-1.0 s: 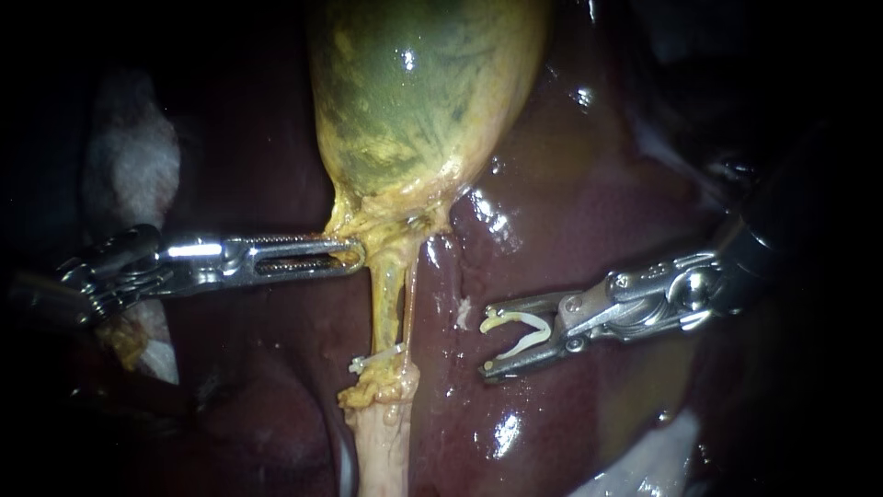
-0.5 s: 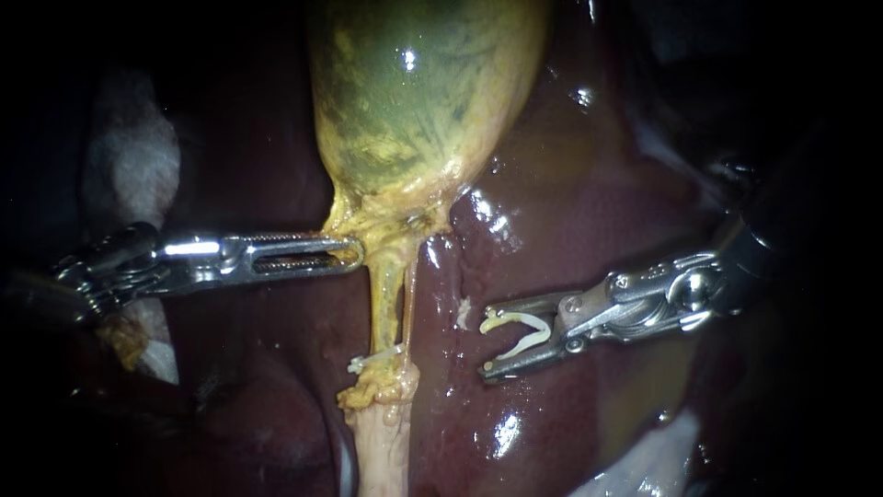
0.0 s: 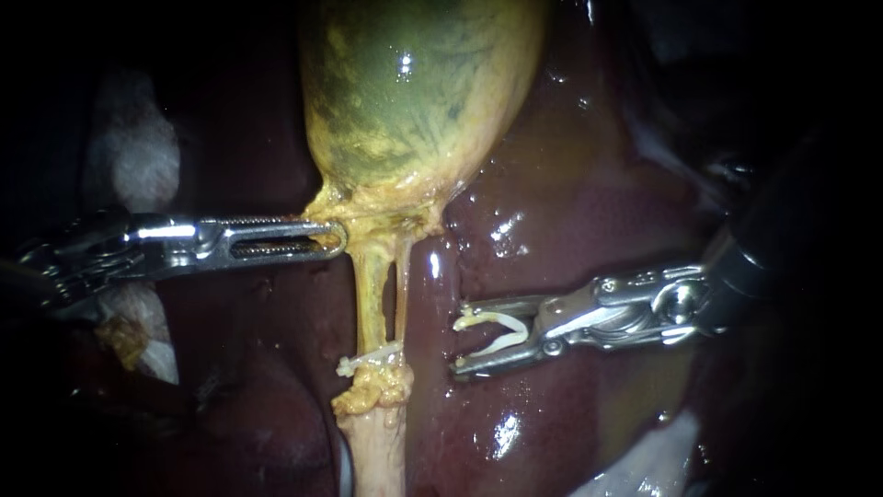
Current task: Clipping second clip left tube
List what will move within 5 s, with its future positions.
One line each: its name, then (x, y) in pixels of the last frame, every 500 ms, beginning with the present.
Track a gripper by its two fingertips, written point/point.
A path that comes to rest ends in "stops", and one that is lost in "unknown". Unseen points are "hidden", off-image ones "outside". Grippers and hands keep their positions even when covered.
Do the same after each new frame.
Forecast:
white surgical clip: (493, 337) (418, 319) (407, 322) (400, 323) (387, 328) (374, 329) (386, 324) (415, 318) (423, 315) (416, 315) (410, 316)
right gripper: (458, 311)/(453, 371) (392, 294)/(373, 348) (382, 297)/(366, 347) (379, 300)/(359, 349) (373, 307)/(347, 355) (356, 310)/(335, 356) (365, 305)/(347, 350) (395, 298)/(375, 343) (403, 295)/(382, 339) (396, 294)/(374, 339) (390, 294)/(368, 339)

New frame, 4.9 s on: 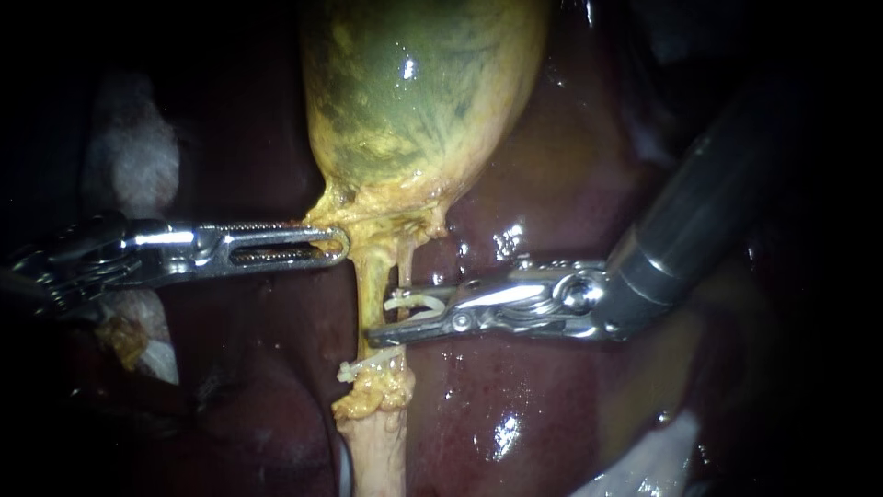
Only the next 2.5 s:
white surgical clip: (411, 315) (405, 320) (388, 329) (374, 335) (368, 336) (362, 336)
right gripper: (390, 293)/(368, 338) (389, 299)/(364, 344) (369, 310)/(350, 353) (352, 319)/(339, 355) (344, 324)/(335, 351) (337, 329)/(331, 347)

